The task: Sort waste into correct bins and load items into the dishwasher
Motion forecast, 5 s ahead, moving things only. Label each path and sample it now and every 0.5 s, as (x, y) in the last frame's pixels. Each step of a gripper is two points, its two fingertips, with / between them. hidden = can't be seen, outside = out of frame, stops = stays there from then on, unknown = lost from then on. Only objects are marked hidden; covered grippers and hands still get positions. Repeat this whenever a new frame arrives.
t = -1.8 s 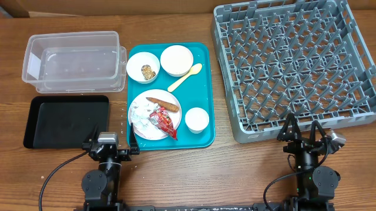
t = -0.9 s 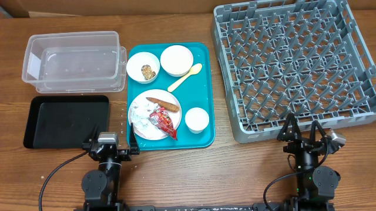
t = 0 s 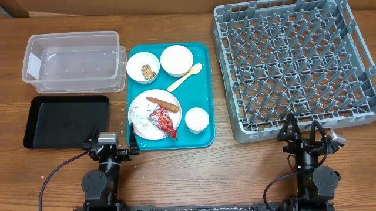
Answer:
red snack wrapper: (163, 123) (163, 123) (163, 123) (163, 123) (163, 123) (163, 123) (163, 123) (163, 123) (163, 123) (162, 126) (147, 110)
crumpled white napkin: (143, 115) (143, 115) (143, 115) (143, 115) (143, 115) (143, 115) (143, 115) (143, 115) (144, 115) (150, 116) (138, 96)
carrot: (163, 104) (163, 104) (163, 104) (163, 104) (163, 104) (163, 104) (163, 104) (163, 104) (165, 104) (170, 103) (174, 103)
pale pink plate: (154, 114) (154, 114) (154, 114) (154, 114) (154, 114) (154, 114) (154, 114) (154, 114) (156, 114) (161, 112) (164, 111)
robot's left gripper: (99, 124)/(131, 124) (99, 124)/(131, 124) (99, 124)/(131, 124) (102, 116)/(136, 121) (86, 80)/(127, 87) (120, 69)/(152, 73) (133, 107)/(154, 100) (137, 124)/(163, 112) (140, 123)/(163, 113) (150, 119)/(150, 119) (155, 98)/(155, 98)
robot's right gripper: (290, 114)/(315, 121) (290, 114)/(315, 121) (290, 114)/(315, 121) (289, 112)/(316, 111) (302, 96)/(337, 94) (290, 71)/(321, 77) (279, 76)/(306, 83) (278, 81)/(305, 88) (278, 83)/(305, 90) (277, 85)/(304, 93) (277, 85)/(304, 93)

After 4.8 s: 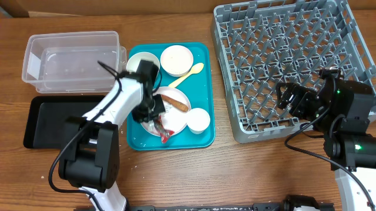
red snack wrapper: (162, 128) (125, 84) (98, 53) (104, 66) stops
crumpled white napkin: (154, 116) (114, 65) (84, 33) (89, 66) (84, 67) stops
carrot: (174, 103) (174, 103) (174, 103) (174, 103) (174, 103) (174, 103) (174, 103) (171, 107) (153, 117) (115, 127) (78, 137)
robot's left gripper: (154, 119)/(154, 119) (134, 64)/(134, 64) (75, 34)/(75, 34) (80, 66)/(99, 48) (86, 46)/(112, 36) (149, 78)/(174, 74) (164, 102)/(181, 98) (170, 104)/(175, 102) (160, 90)/(161, 89) (80, 86)/(82, 85) (72, 133)/(73, 132)
robot's right gripper: (277, 85)/(304, 93) (277, 85)/(304, 93) (277, 85)/(304, 93) (277, 86)/(304, 94) (277, 86)/(304, 94) (276, 89)/(303, 98) (272, 94)/(297, 104) (270, 95)/(296, 105) (271, 93)/(296, 103) (271, 90)/(297, 100) (271, 90)/(297, 100)

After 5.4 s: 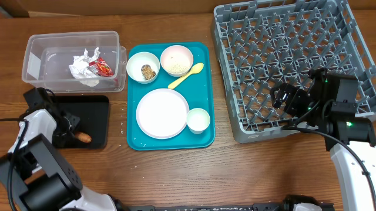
white bowl: (143, 67) (143, 67) (143, 67) (143, 67) (143, 69) (143, 70) (137, 63) (123, 54) (82, 73) (62, 113) (74, 120)
brown food scrap: (148, 72) (148, 72) (148, 72) hidden hidden hidden hidden hidden hidden (59, 101) hidden
robot's left gripper: (72, 135)/(76, 130) (64, 132)/(79, 116) (111, 69)/(135, 69) (143, 68)/(161, 77) (151, 73)/(161, 79) (155, 77)/(155, 77) (150, 67)/(150, 67) (139, 51)/(139, 51) (70, 62)/(70, 62) (75, 106)/(75, 106) (77, 106)/(79, 103)

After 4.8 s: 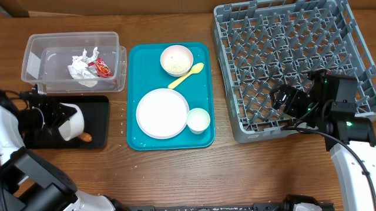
white bowl: (70, 121) (80, 118) (88, 115) (88, 116) (89, 116) (90, 117) (90, 117) (90, 117) (89, 114) (85, 106) (76, 99)
brown food scrap: hidden hidden (83, 118) (83, 118) hidden hidden hidden (86, 121) (86, 118) (87, 109) (81, 101)
robot's left gripper: (76, 110)/(76, 110) (79, 102)/(79, 102) (87, 106)/(93, 101) (98, 118)/(107, 115) (85, 124)/(101, 119) (90, 127)/(103, 123) (77, 126)/(89, 119) (72, 119)/(83, 113) (77, 125)/(84, 122) (81, 123)/(81, 123) (62, 102)/(62, 102)

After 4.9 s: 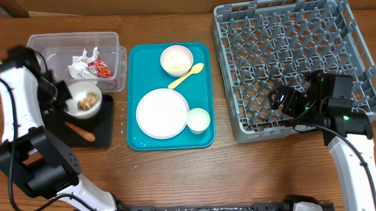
white bowl: (83, 100) (50, 96) (31, 93) hidden hidden hidden hidden hidden hidden hidden (170, 81)
brown food scrap: (88, 101) (54, 99) (34, 98) hidden hidden hidden hidden hidden (94, 113) hidden hidden
robot's left gripper: (67, 108)/(67, 107) (29, 98)/(29, 98) outside outside outside outside outside outside outside (74, 29)/(74, 29) (154, 80)/(154, 80)

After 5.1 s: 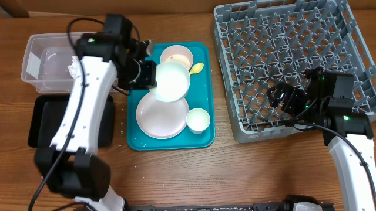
white bowl: (170, 81) (170, 96) (170, 109) (169, 111) (169, 111) (169, 111) (169, 111) (169, 111) (169, 111) (165, 108) hidden
small white cup: (198, 121) (198, 127) (198, 131) (199, 128) stops
robot's left gripper: (155, 85)/(155, 85) (157, 114)/(158, 114) (149, 111)/(158, 111) (127, 76)/(154, 75) (119, 51)/(150, 51) (119, 51)/(150, 51) (113, 50)/(144, 49) (110, 50)/(141, 49) (108, 50)/(140, 49) (105, 50)/(140, 49) (103, 49)/(138, 49)
robot's right gripper: (268, 91)/(292, 101) (268, 92)/(292, 101) (268, 91)/(292, 101) (253, 80)/(272, 85) (206, 46)/(233, 46) (194, 52)/(215, 55) (168, 90)/(185, 86) (176, 101)/(184, 98) (179, 104)/(186, 102) (182, 102)/(182, 102) (210, 64)/(210, 64)

